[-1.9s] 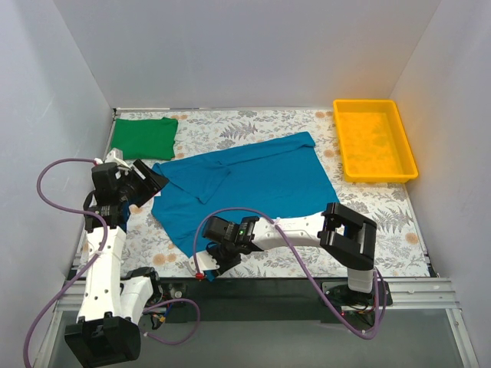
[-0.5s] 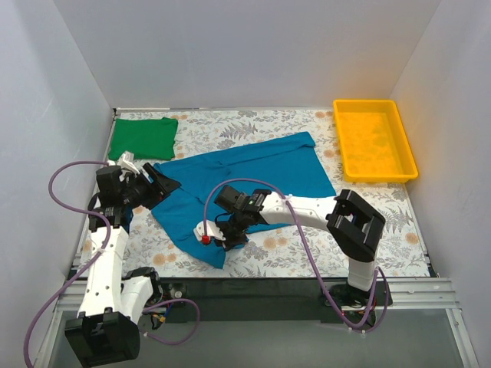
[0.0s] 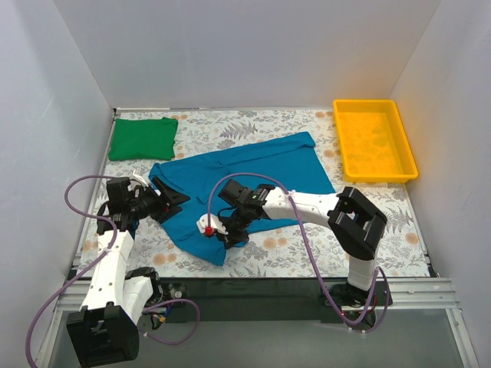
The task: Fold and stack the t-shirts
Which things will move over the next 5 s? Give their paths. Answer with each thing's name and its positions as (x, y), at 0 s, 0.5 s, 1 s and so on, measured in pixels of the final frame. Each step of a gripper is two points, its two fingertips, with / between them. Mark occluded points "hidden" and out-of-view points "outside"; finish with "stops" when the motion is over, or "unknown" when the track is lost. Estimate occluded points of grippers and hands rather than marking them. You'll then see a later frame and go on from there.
robot's left gripper: (181, 208)/(189, 197) (185, 211)/(192, 200) (186, 213)/(193, 202) (189, 215)/(195, 204) (194, 223)/(199, 211) (203, 230)/(207, 219) (204, 233)/(209, 222) (204, 232)/(209, 221) (209, 234)/(213, 225) (210, 231)/(213, 224) (211, 229)/(212, 227)
robot's right gripper: (226, 248)/(226, 248) (226, 245)/(226, 245) (225, 245)/(225, 245) (223, 238)/(223, 238) (223, 230)/(223, 230) (222, 225)/(222, 225) stops

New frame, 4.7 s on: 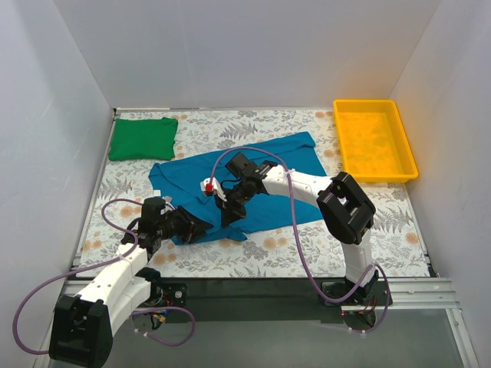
teal t-shirt: (242, 189) (242, 189) (242, 189) (242, 189) (242, 189) (242, 189) (242, 189) (243, 188) (244, 185) (244, 182) (244, 179)
robot's left gripper: (210, 230)/(212, 225) (211, 228)/(212, 227) (211, 227)/(212, 226) (212, 227)/(213, 226) (213, 227)/(213, 226) (213, 227)/(213, 226) (213, 227)/(213, 225) (212, 221)/(212, 220) (211, 210)/(212, 208) (206, 195)/(206, 193) (197, 184)/(197, 182)
robot's right gripper: (222, 225)/(222, 225) (225, 230)/(222, 220) (296, 204)/(300, 180) (335, 212)/(338, 196) (338, 216)/(339, 201) (339, 216)/(340, 203) (339, 209)/(339, 209) (338, 207)/(338, 207) (337, 193)/(337, 193) (336, 186)/(336, 186) (335, 182)/(335, 182)

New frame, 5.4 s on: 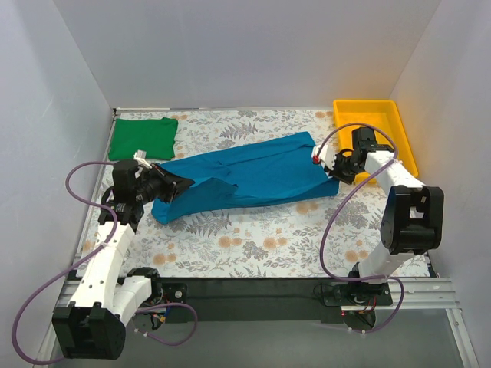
robot's right gripper: (334, 179)/(334, 179) (332, 173)/(332, 173) (330, 169)/(330, 169) (328, 166)/(328, 166) (326, 167)/(326, 167) (324, 164)/(324, 164) (323, 160)/(323, 160) (320, 160)/(320, 160) (319, 160)/(320, 159) (315, 159)/(319, 151) (302, 180)/(306, 173)

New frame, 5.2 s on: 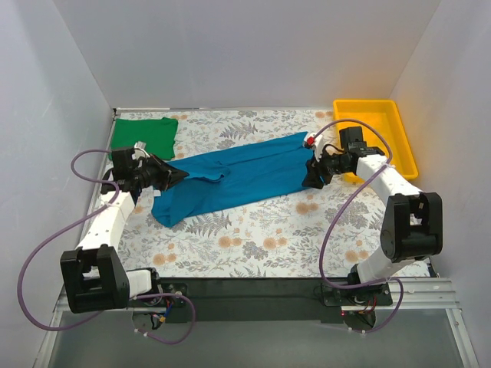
robot's left gripper: (187, 174)/(188, 173) (190, 168)/(190, 166) (194, 166)/(195, 165) (195, 159)/(196, 158) (195, 161)/(196, 160) (194, 159)/(195, 158) (191, 164)/(192, 163) (189, 172)/(190, 171) stops
robot's right gripper: (302, 184)/(306, 176) (300, 184)/(305, 176) (300, 184)/(304, 176) (300, 184)/(304, 176) (300, 184)/(304, 176) (300, 184)/(304, 175) (293, 187)/(297, 178) (234, 175)/(230, 161) (226, 180)/(220, 168) (220, 180)/(215, 170) (218, 174)/(217, 174)

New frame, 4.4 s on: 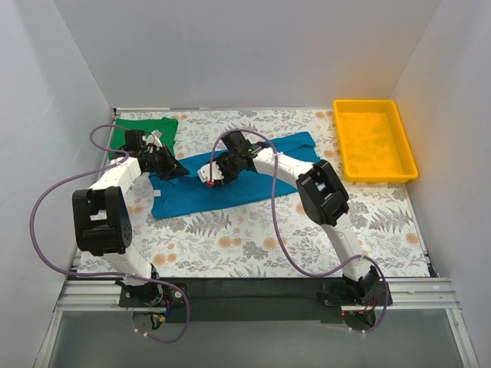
robot's left gripper: (188, 173)/(189, 172) (188, 173)/(189, 172) (188, 173)/(189, 172) (188, 175)/(189, 174) (188, 170)/(189, 169) (189, 166)/(190, 165) (188, 163)/(191, 160) (178, 151)/(182, 148) (195, 177)/(196, 175) (199, 177)/(200, 176) (198, 171)/(199, 170)
robot's right gripper: (220, 179)/(215, 169) (218, 175)/(217, 173) (221, 175)/(221, 175) (223, 173)/(223, 173) (224, 169)/(224, 169) (225, 168)/(225, 168) (228, 168)/(228, 165) (233, 157)/(235, 149) (244, 167)/(245, 167) (254, 172)/(254, 172) (259, 172)/(259, 172)

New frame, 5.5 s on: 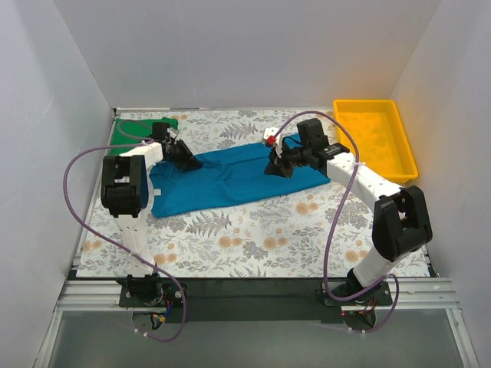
teal t-shirt: (237, 176) (237, 176) (237, 176) (237, 176) (237, 176) (237, 176) (236, 176) (235, 176) (239, 186) (246, 200) (246, 201)
robot's left gripper: (200, 167)/(202, 164) (199, 163)/(204, 158) (155, 148)/(164, 136) (156, 208)/(162, 191) (160, 223)/(164, 208) (160, 219)/(162, 212) (154, 213)/(155, 211) (154, 214)/(155, 212) (152, 218)/(153, 216) (154, 219)/(156, 211) (177, 193)/(179, 190)
robot's right gripper: (264, 172)/(265, 171) (278, 171)/(278, 170) (303, 175)/(306, 168) (303, 191)/(308, 177) (305, 192)/(309, 178) (308, 192)/(313, 178) (319, 194)/(318, 179) (317, 189)/(316, 184) (324, 205)/(324, 205) (331, 239)/(330, 225) (269, 203)/(269, 203)

